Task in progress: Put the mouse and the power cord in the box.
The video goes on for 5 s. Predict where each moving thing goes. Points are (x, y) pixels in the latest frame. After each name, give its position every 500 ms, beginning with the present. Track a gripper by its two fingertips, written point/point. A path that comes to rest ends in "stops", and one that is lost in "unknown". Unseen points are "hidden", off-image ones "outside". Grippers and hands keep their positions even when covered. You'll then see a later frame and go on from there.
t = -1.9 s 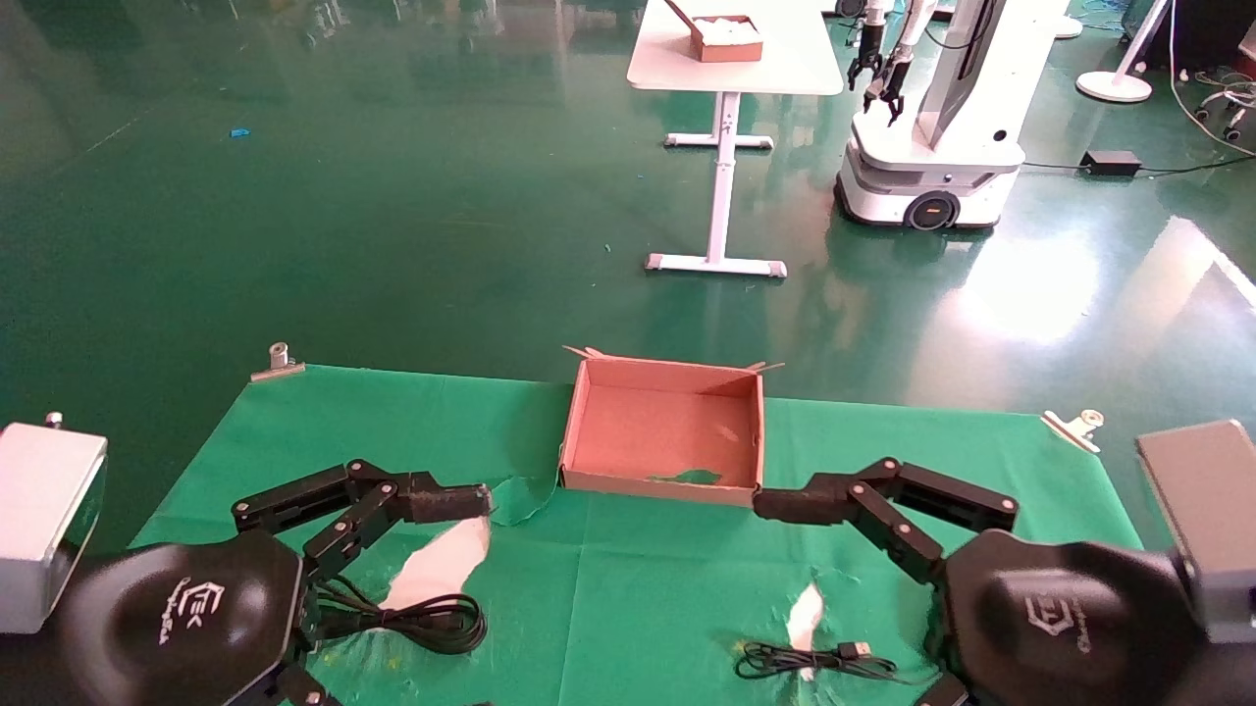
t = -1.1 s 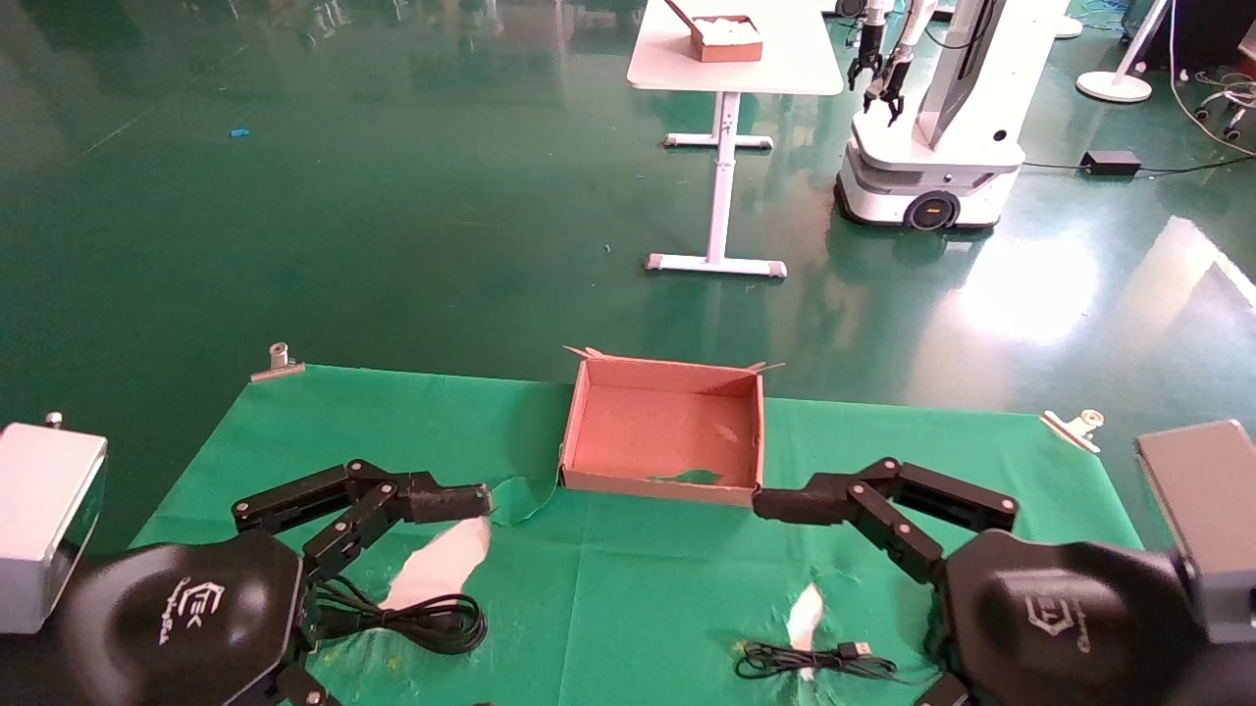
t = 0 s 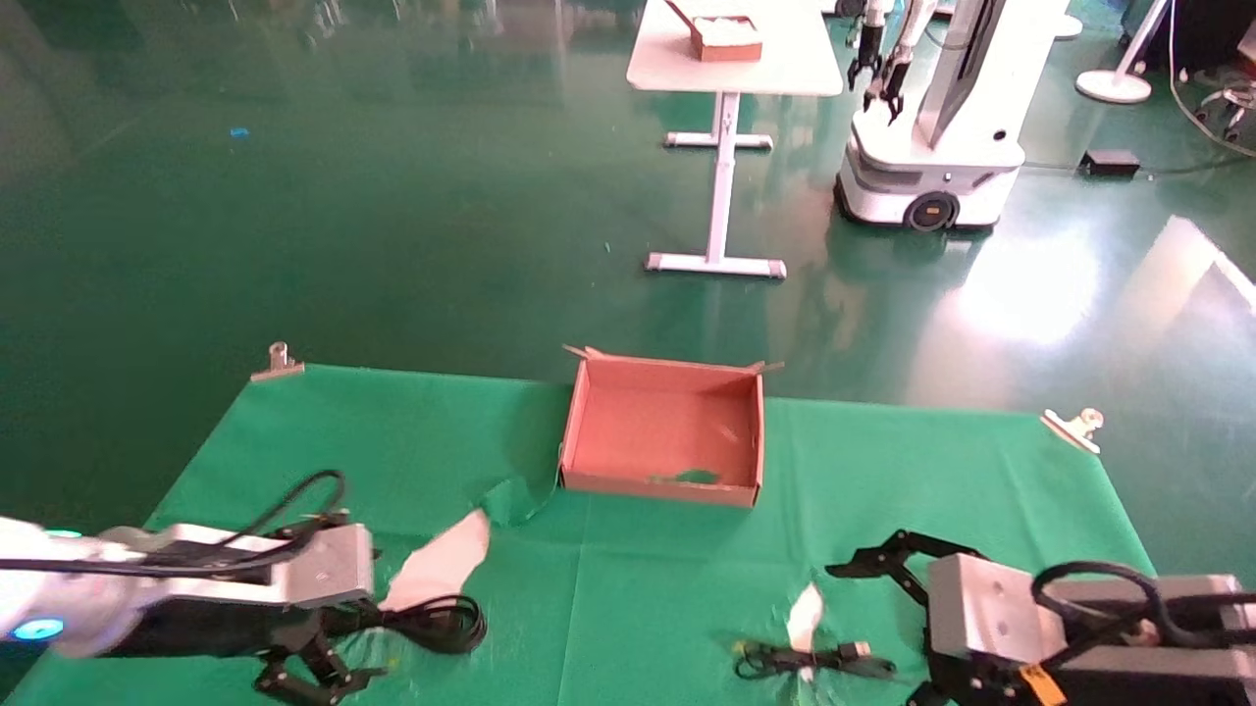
black coiled power cord: (398, 618) (398, 618) (398, 618) (398, 618) (398, 618) (400, 614) (400, 601) (400, 596) (427, 560) (561, 422) (667, 418)
black wired mouse: (895, 657) (895, 657) (895, 657) (895, 657) (895, 657) (895, 657) (892, 649) (889, 641) (890, 607) (902, 451) (937, 347)
robot's left gripper: (404, 674)/(403, 584) (398, 645)/(398, 567) (403, 639)/(402, 563) (404, 639)/(403, 563) (404, 638)/(403, 563) (405, 635)/(404, 567) (409, 621)/(408, 581) (410, 609)/(409, 593) (423, 565)/(421, 551) (594, 426)/(591, 414) (652, 424)/(652, 412)
robot's right gripper: (825, 680)/(831, 566) (841, 676)/(850, 564) (845, 695)/(847, 588) (833, 675)/(821, 587) (829, 650)/(818, 570) (827, 647)/(817, 576) (821, 635)/(815, 591) (817, 620)/(815, 606) (835, 524)/(835, 519) (897, 355)/(898, 351) (980, 278)/(982, 273)

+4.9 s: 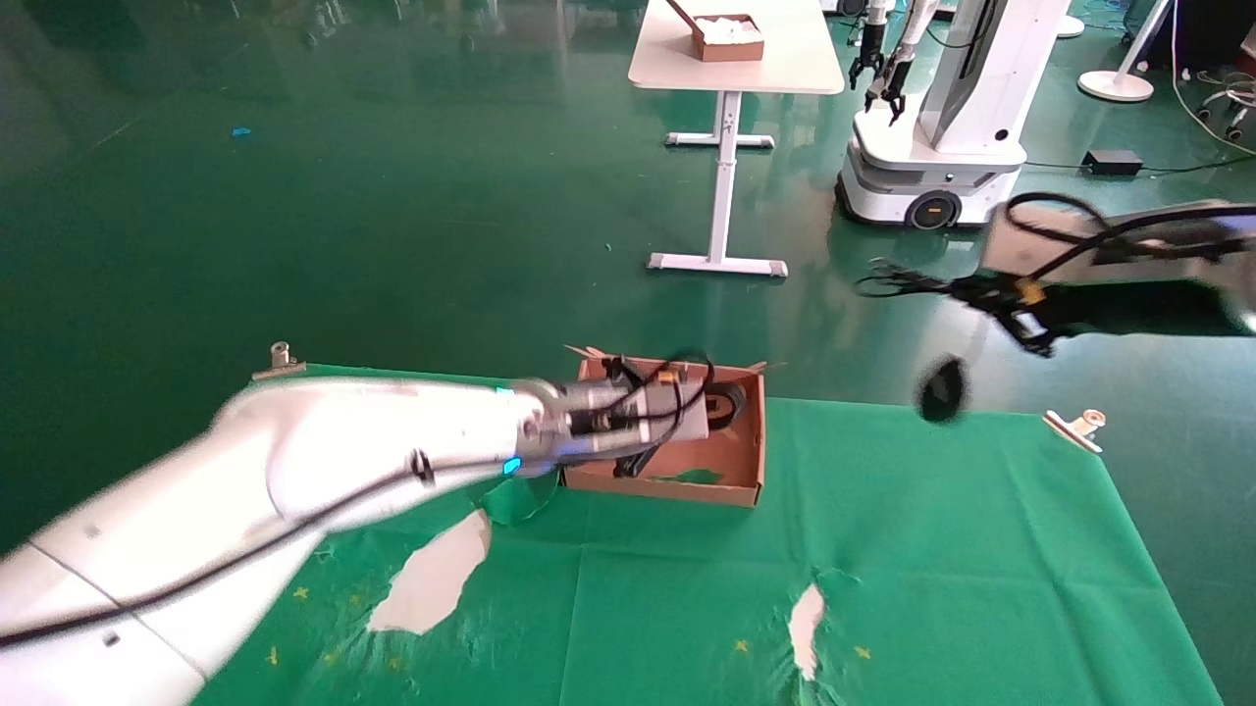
black coiled power cord: (669, 416) (659, 426) (668, 445) stops
black wired mouse: (936, 351) (940, 331) (920, 357) (706, 345) (677, 408) (660, 448) stops
robot's left gripper: (651, 420)/(650, 408) (650, 431)/(651, 417) (601, 406)/(598, 376) (431, 399)/(419, 346) (411, 415)/(397, 349) (410, 416)/(395, 349) (412, 416)/(397, 349) (412, 419)/(397, 352) (444, 498)/(422, 433) (506, 576)/(477, 510) (548, 609)/(519, 528)
robot's right gripper: (967, 287)/(968, 282) (983, 256)/(985, 251) (938, 261)/(939, 256) (725, 303)/(726, 298) (681, 389)/(682, 386) (697, 394)/(698, 387) (683, 424)/(689, 395) (668, 464)/(692, 405) (680, 493)/(713, 412) (718, 561)/(747, 446) (764, 672)/(775, 505)

